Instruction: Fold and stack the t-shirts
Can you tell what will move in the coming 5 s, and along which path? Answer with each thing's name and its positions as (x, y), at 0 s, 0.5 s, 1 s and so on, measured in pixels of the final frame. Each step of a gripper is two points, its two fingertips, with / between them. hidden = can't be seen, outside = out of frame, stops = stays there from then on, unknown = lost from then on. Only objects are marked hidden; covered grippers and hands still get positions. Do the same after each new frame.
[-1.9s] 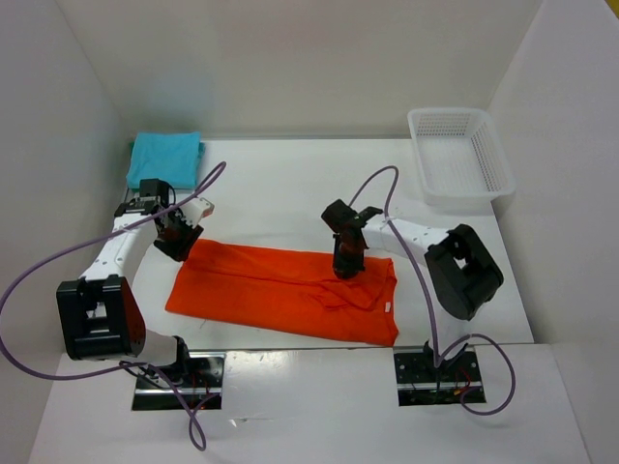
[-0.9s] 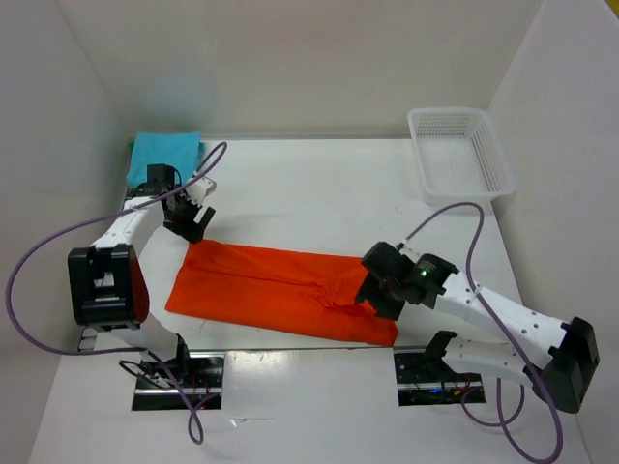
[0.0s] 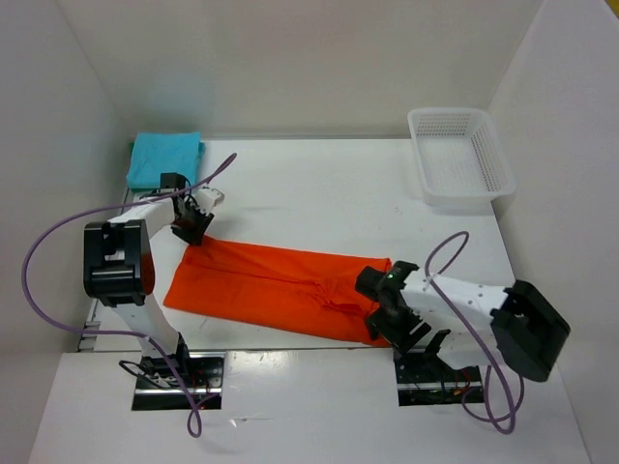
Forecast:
orange t-shirt: (280, 291) (268, 285) (265, 286) (262, 282) (265, 246) (274, 226) (279, 226) (281, 226) (281, 226) (281, 226) (294, 238)
robot's left gripper: (193, 239)/(200, 243) (183, 239)/(186, 241) (182, 239)/(185, 241) (179, 241)/(184, 243) (179, 251)/(184, 254) (198, 263)/(201, 264) (213, 274)/(222, 280) (186, 242)/(210, 254) (184, 243)/(209, 255) (184, 241)/(209, 254) (194, 233)/(216, 253)
robot's right gripper: (376, 340)/(395, 359) (356, 314)/(373, 325) (362, 328)/(377, 337) (360, 321)/(360, 321) (358, 226)/(358, 226) (352, 172)/(352, 172) (348, 146)/(375, 149) (295, 247)/(327, 248) (269, 304)/(291, 304) (270, 307)/(270, 307) (305, 317)/(305, 317)

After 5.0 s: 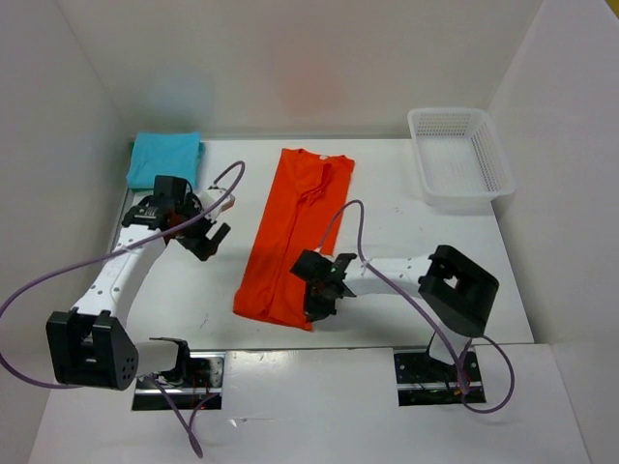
orange t-shirt: (294, 238) (303, 247) (304, 247) (304, 247) (304, 247) (307, 240) (309, 223) (312, 211) (314, 208) stops
robot's left gripper: (195, 230)/(216, 251) (237, 247)/(227, 279) (254, 318)/(235, 327) (271, 319)/(253, 325) (267, 320)/(265, 321) (273, 316)/(273, 317) (283, 251)/(283, 251) (285, 218)/(285, 218) (290, 211)/(289, 213) (282, 183)/(279, 206) (284, 224)/(269, 249)
robot's right gripper: (308, 319)/(308, 319) (324, 325)/(341, 328) (325, 323)/(342, 326) (324, 328)/(342, 331) (325, 332)/(342, 336) (333, 335)/(333, 335) (342, 255)/(342, 255) (347, 222)/(347, 222) (344, 218)/(347, 219) (341, 176)/(354, 179) (356, 243)/(373, 247)

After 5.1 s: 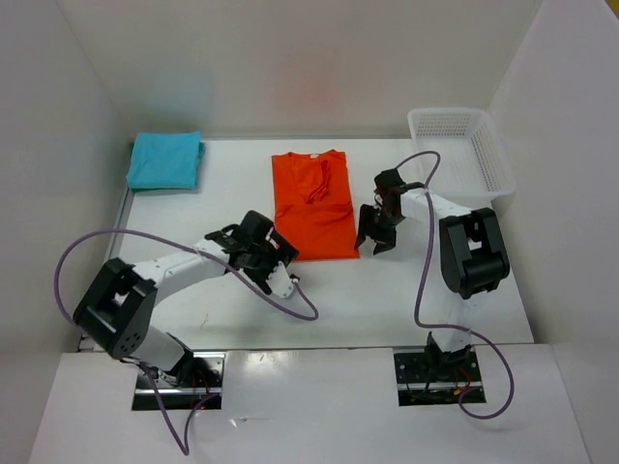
orange t-shirt: (314, 207) (314, 207) (314, 216) (313, 228) (312, 240) stops
robot's left gripper: (287, 245)/(270, 269) (288, 250)/(278, 268) (287, 254)/(284, 260) (286, 257)/(285, 258) (283, 277)/(283, 277) (280, 269)/(280, 269) (282, 223)/(282, 223) (280, 204)/(284, 211) (253, 190)/(269, 209) (245, 224)/(261, 228) (269, 236)/(291, 240)
robot's right gripper: (356, 247)/(373, 252) (352, 245)/(369, 250) (345, 251)/(360, 255) (350, 254)/(350, 254) (349, 280)/(349, 280) (353, 283)/(353, 283) (358, 237)/(358, 237) (351, 220)/(362, 227) (346, 196)/(366, 203) (341, 227)/(363, 233) (351, 223)/(373, 232)

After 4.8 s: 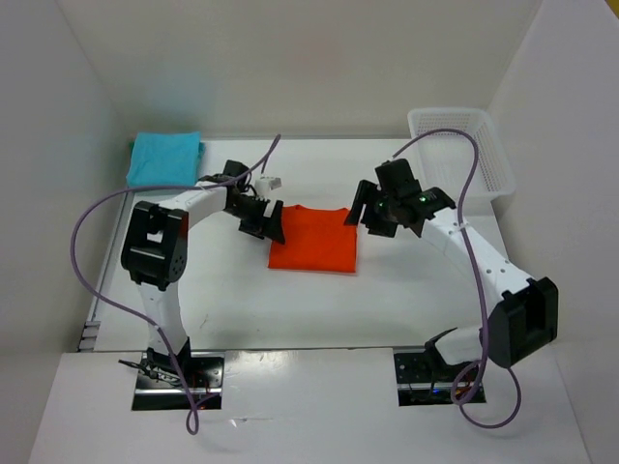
orange t-shirt: (313, 240) (314, 240) (298, 234) (241, 182) (209, 170) (178, 160) (162, 155) stops
robot's left gripper: (265, 238)/(284, 242) (285, 239)/(295, 243) (277, 231)/(277, 231) (215, 168)/(215, 168) (174, 132)/(174, 132) (133, 154)/(133, 154) (99, 121)/(132, 131) (152, 124)/(180, 140) (178, 242)/(204, 250) (162, 231)/(192, 239) (162, 232)/(192, 241)
robot's right gripper: (346, 222)/(368, 230) (356, 220)/(378, 230) (370, 211)/(392, 222) (370, 206)/(392, 217) (368, 208)/(390, 219) (365, 211)/(387, 221) (356, 209)/(386, 221) (372, 213)/(406, 223) (379, 224)/(412, 233) stops

